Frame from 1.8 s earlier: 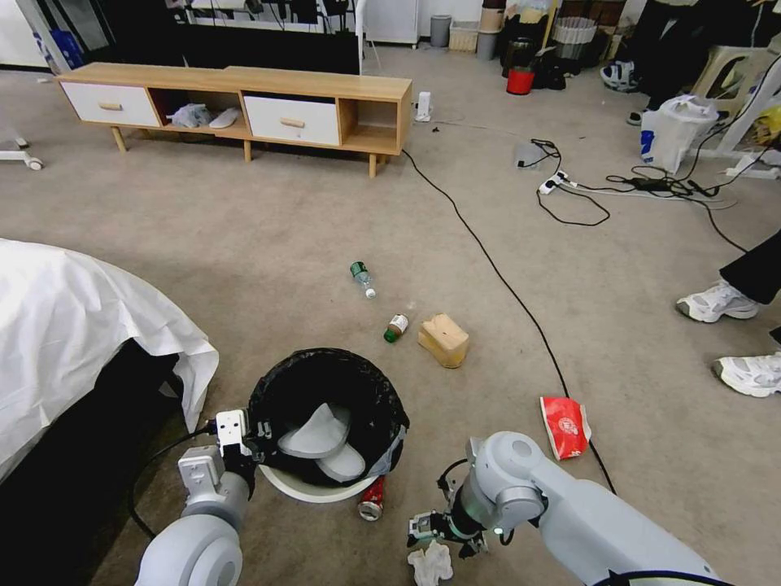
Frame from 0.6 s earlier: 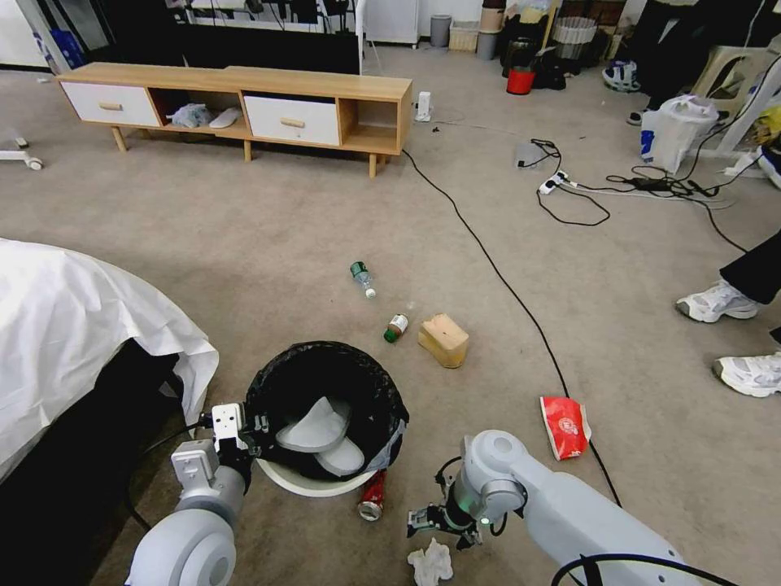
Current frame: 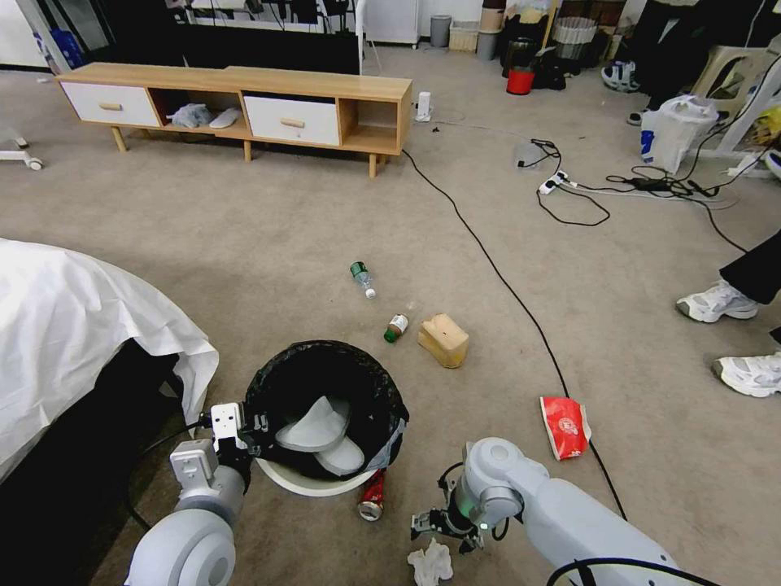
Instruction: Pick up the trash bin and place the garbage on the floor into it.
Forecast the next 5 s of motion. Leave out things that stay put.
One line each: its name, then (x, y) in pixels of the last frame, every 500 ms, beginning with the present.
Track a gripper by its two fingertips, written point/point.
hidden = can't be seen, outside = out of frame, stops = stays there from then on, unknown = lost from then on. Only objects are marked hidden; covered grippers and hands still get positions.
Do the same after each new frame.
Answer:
robot's right gripper: (462, 553)/(414, 540) (467, 559)/(419, 546) (464, 560)/(416, 547) (468, 565)/(421, 552) (478, 570)/(430, 557) (473, 573)/(426, 561) (466, 571)/(432, 564) (463, 579)/(429, 573) (425, 584)/(418, 583) (429, 563)/(429, 563) (438, 559)/(413, 554)

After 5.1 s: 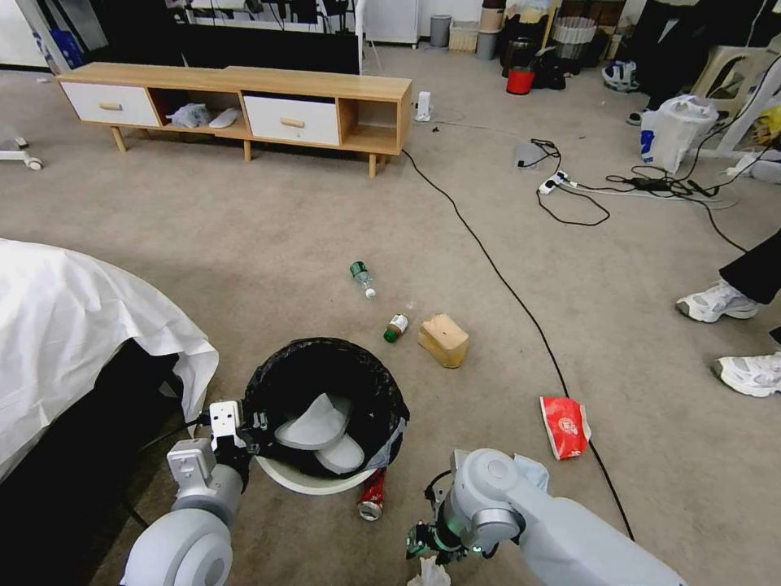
robot's right gripper: (439, 562)/(409, 556) (455, 566)/(403, 554) (456, 562)/(406, 550) (459, 566)/(410, 552) (460, 569)/(412, 554) (459, 573)/(411, 559) (463, 575)/(415, 562) (462, 577)/(414, 564) (455, 580)/(422, 570) (448, 580)/(434, 576) (427, 583)/(427, 583)

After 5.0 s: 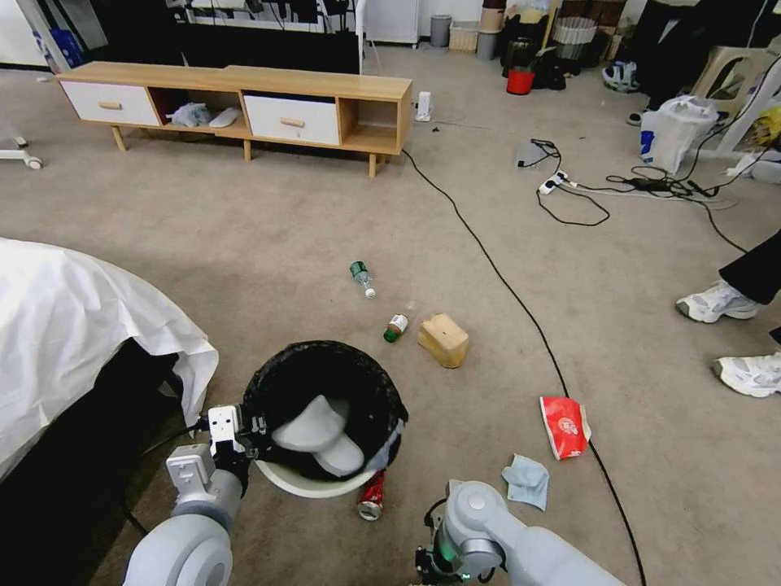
white trash bin with black liner: (323, 419) (323, 417) (323, 416) (321, 413) (320, 410) (321, 409) (333, 415) (348, 422) (367, 431) (386, 438) (402, 435)
crumpled white tissue: hidden (417, 581) (419, 564) (429, 538) (439, 513) (450, 475) (504, 421) (528, 372) (510, 330) (490, 297) (462, 314)
crushed red soda can: (372, 491) (372, 491) (372, 491) (372, 491) (372, 491) (372, 491) (372, 491) (376, 495) (385, 506) (393, 515) (396, 515)
robot's left gripper: (260, 404)/(261, 404) (261, 404)/(262, 404) (261, 402)/(261, 401) (259, 398)/(260, 398) (259, 397)/(259, 396) (261, 395)/(262, 395) (276, 405)/(277, 405) (290, 405)/(291, 405) (303, 405)/(304, 405) (331, 413)/(332, 413) (348, 410)/(349, 411)
robot's right gripper: (427, 583)/(427, 583) (424, 562)/(424, 562) (427, 538)/(427, 538) (435, 514)/(435, 514) (446, 491)/(446, 491) (459, 452)/(458, 452) (509, 399)/(509, 399) (553, 344)/(553, 344) (540, 291)/(539, 291) (497, 283)/(497, 283) (464, 303)/(464, 303)

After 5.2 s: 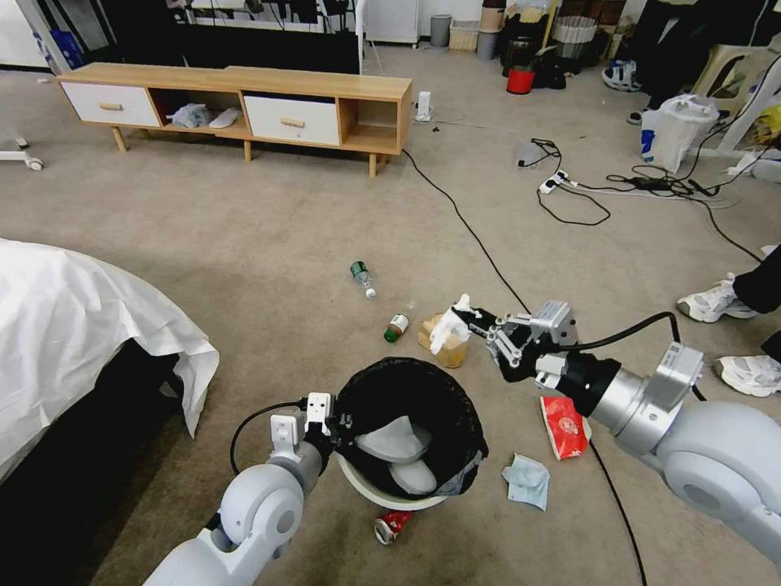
white trash bin with black liner: (408, 433) (415, 422) (410, 419) (409, 419) (411, 419) (411, 421) (411, 422) (412, 424) (395, 416) (364, 414) (332, 412)
crumpled white tissue: (451, 324) (430, 363) (422, 386) (421, 394) (420, 400) (426, 412) (432, 424) (433, 424) (422, 416) (390, 411) (359, 407)
robot's left gripper: (353, 407)/(354, 407) (356, 399)/(357, 399) (353, 396)/(354, 396) (351, 396)/(352, 396) (354, 396)/(355, 396) (355, 396)/(355, 396) (355, 399)/(356, 399) (356, 400)/(357, 400) (337, 397)/(338, 397) (297, 407)/(298, 407) (268, 412)/(269, 411)
robot's right gripper: (455, 315)/(455, 315) (434, 350)/(434, 350) (427, 372)/(426, 373) (424, 381)/(424, 382) (423, 388)/(423, 388) (433, 378)/(413, 399) (439, 377)/(413, 402) (438, 378)/(413, 403) (453, 349)/(420, 388) (474, 311)/(429, 351) (464, 329)/(416, 347)

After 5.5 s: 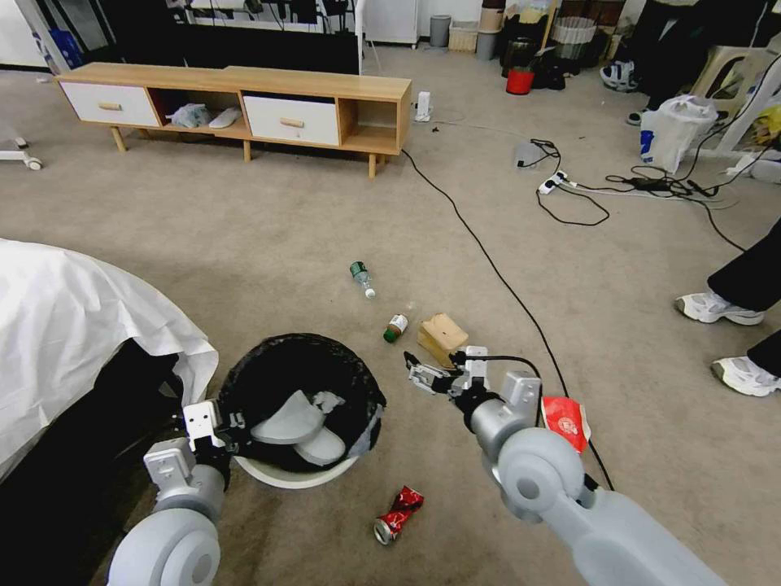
white trash bin with black liner: (300, 410) (288, 400) (278, 386) (250, 378) (250, 378) (249, 377) (253, 381) (256, 386) stops
crumpled white tissue: (327, 402) (316, 391) (307, 378) (284, 374) (284, 373) (283, 372) (286, 376) stops
crushed red soda can: (398, 515) (398, 515) (398, 515) (398, 515) (398, 515) (398, 515) (388, 511) (378, 507) stops
robot's left gripper: (239, 403)/(240, 403) (213, 394)/(213, 394) (212, 381)/(213, 381) (181, 372)/(182, 372) (181, 368)/(182, 368) (183, 375)/(184, 375) (191, 377)/(192, 377) (194, 380)/(195, 380) (189, 381)/(190, 381) stops
robot's right gripper: (452, 357)/(407, 354) (451, 400)/(406, 390) (418, 439)/(373, 427) (394, 455)/(348, 442) (407, 473)/(362, 457) (408, 484)/(365, 467) (423, 495)/(382, 475) (434, 506)/(393, 485) (422, 509)/(381, 489) (413, 509)/(371, 488) (401, 501)/(362, 474)

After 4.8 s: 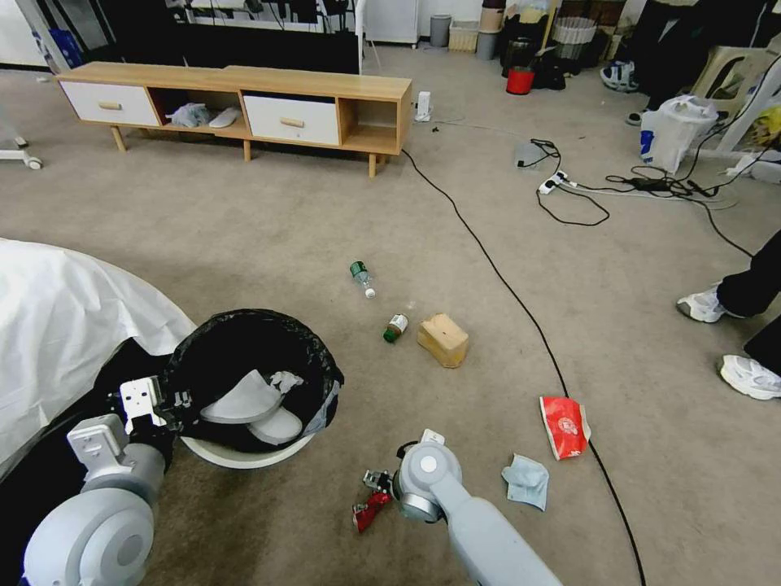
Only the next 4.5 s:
white trash bin with black liner: (253, 388) (255, 389) (257, 389) (258, 391) (260, 393) (263, 394) (267, 396) (275, 397) (284, 398) (290, 398)
crumpled white tissue: (286, 381) (287, 382) (289, 383) (291, 384) (293, 385) (295, 387) (298, 388) (306, 390) (314, 392) (318, 393)
crushed red soda can: (372, 507) (372, 507) (370, 503) (370, 501) (373, 503) (376, 503) (379, 503) (388, 493) (400, 482) (421, 469)
robot's left gripper: (186, 382)/(187, 382) (188, 382)/(189, 382) (192, 383)/(193, 383) (192, 385)/(193, 385) (195, 386)/(195, 386) (197, 388)/(198, 387) (202, 388)/(203, 388) (210, 387)/(211, 387) (221, 386)/(222, 386) (234, 390)/(234, 389)
robot's right gripper: (409, 506)/(369, 483) (395, 496)/(358, 469) (397, 493)/(365, 469) (385, 488)/(372, 479) (385, 485)/(384, 484) (388, 486)/(387, 486) (391, 485)/(391, 485) (396, 477)/(396, 476) (408, 466)/(408, 466) (452, 444)/(452, 443)

